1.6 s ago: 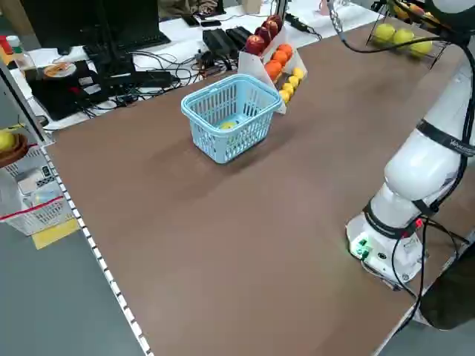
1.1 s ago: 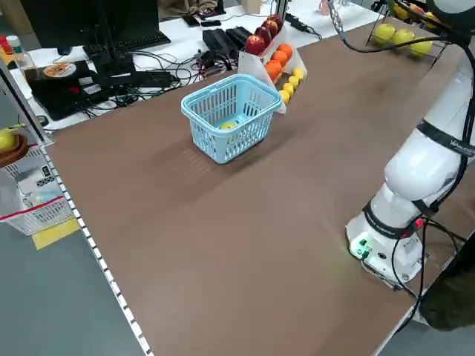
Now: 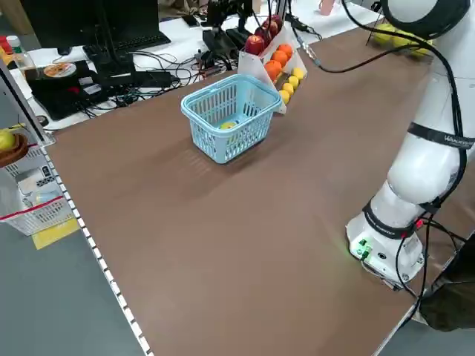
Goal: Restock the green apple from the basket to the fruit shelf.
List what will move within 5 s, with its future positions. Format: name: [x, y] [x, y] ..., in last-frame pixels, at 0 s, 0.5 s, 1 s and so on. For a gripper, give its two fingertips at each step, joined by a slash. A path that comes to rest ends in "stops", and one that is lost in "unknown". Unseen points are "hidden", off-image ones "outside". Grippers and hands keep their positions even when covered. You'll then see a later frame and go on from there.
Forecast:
green apple: [229, 130] [229, 130] [229, 130] [229, 130] [229, 130] [229, 130] [229, 130] [229, 130] [239, 111] [257, 80] [275, 49]
black robot gripper: [216, 35]/[241, 29] [218, 63]/[241, 56] [220, 90]/[240, 82] [221, 103]/[240, 95] [221, 116]/[240, 108] [222, 128]/[240, 120] [222, 130]/[239, 123] [222, 132]/[237, 125] [232, 115]/[247, 107] [249, 85]/[264, 74] [265, 55]/[281, 42]

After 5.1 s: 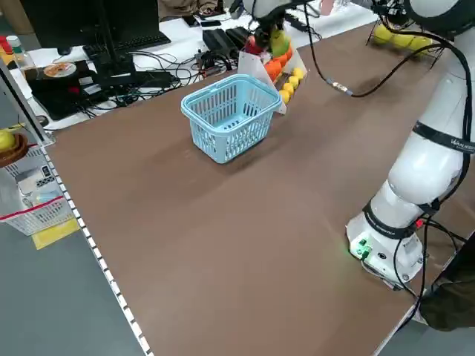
green apple: [279, 42] [314, 31] [348, 23] [376, 26] [380, 26] [384, 26] [385, 19] [385, 8] [387, 1] hidden hidden
black robot gripper: [269, 49]/[284, 36] [305, 37]/[320, 26] [341, 29]/[355, 18] [369, 31]/[385, 21] [372, 31]/[389, 21] [375, 31]/[393, 21] [363, 27]/[378, 16] [331, 24]/[343, 13] [289, 26]/[303, 18] [266, 30]/[286, 22] outside

